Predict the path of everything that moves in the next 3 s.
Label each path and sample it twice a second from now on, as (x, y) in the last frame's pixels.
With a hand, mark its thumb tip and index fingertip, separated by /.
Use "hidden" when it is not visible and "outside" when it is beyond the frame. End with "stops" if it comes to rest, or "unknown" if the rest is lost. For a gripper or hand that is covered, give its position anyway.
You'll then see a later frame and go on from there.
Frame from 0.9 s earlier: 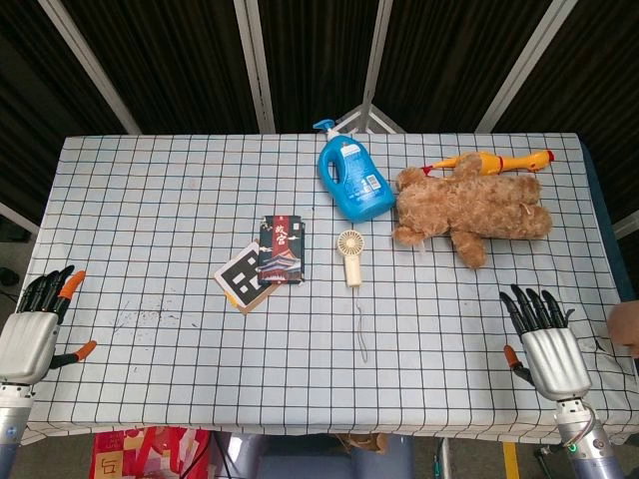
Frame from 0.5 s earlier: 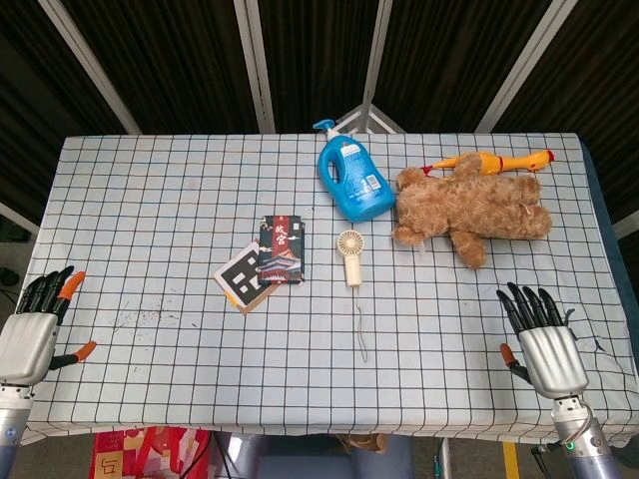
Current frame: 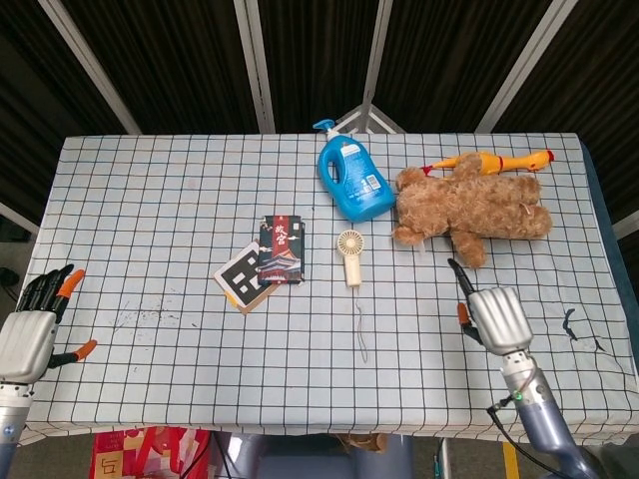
right robot hand: (460, 304)/(450, 260) (394, 295)/(381, 259) (371, 292)/(357, 260) (366, 292)/(353, 259) stops

